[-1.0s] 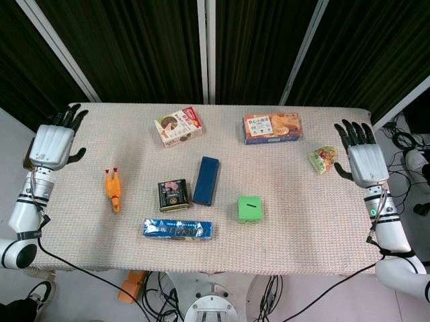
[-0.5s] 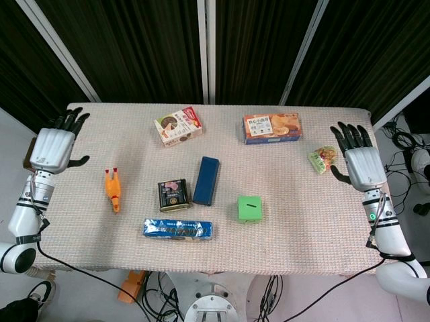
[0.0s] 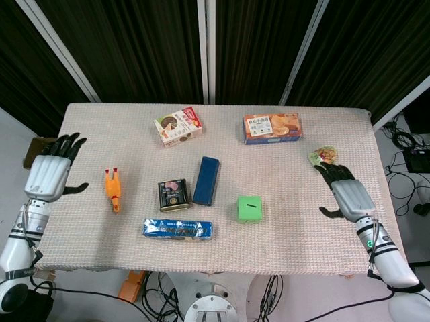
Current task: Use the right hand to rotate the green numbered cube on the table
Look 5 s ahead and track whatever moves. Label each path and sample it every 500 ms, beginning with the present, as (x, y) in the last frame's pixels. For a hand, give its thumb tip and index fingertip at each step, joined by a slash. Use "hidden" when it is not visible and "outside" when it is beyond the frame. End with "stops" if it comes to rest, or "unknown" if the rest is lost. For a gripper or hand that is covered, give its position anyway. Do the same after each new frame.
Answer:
green numbered cube: (249, 209) (249, 209) (247, 209) (244, 209) (241, 211) (240, 206) (241, 201) (248, 200) (258, 203) (270, 201) (271, 202)
left robot hand: (88, 184)/(86, 138) (69, 231)/(67, 187) (70, 238)/(64, 195) (71, 239)/(64, 195) (70, 240)/(63, 196) (69, 239)/(62, 195) (70, 239)/(63, 196) (76, 239)/(70, 196) (78, 238)/(73, 196) stops
right robot hand: (320, 208)/(314, 166) (283, 225)/(273, 186) (258, 222)/(247, 184) (251, 225)/(241, 187) (246, 229)/(234, 192) (240, 220)/(231, 183) (240, 215)/(234, 176) (249, 212)/(247, 185) (261, 216)/(256, 189) (273, 215)/(269, 186) (282, 219)/(272, 180)

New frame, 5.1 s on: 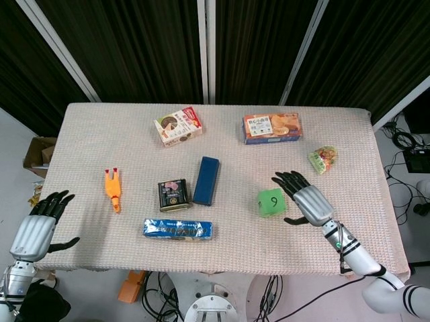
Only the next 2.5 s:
green numbered cube: (271, 203) (271, 203) (270, 203) (261, 201) (257, 197) (260, 201)
right robot hand: (284, 219)/(272, 178) (284, 221)/(265, 182) (267, 217)/(251, 181) (259, 213)/(245, 177) (258, 209)/(255, 181) (263, 212)/(262, 187)

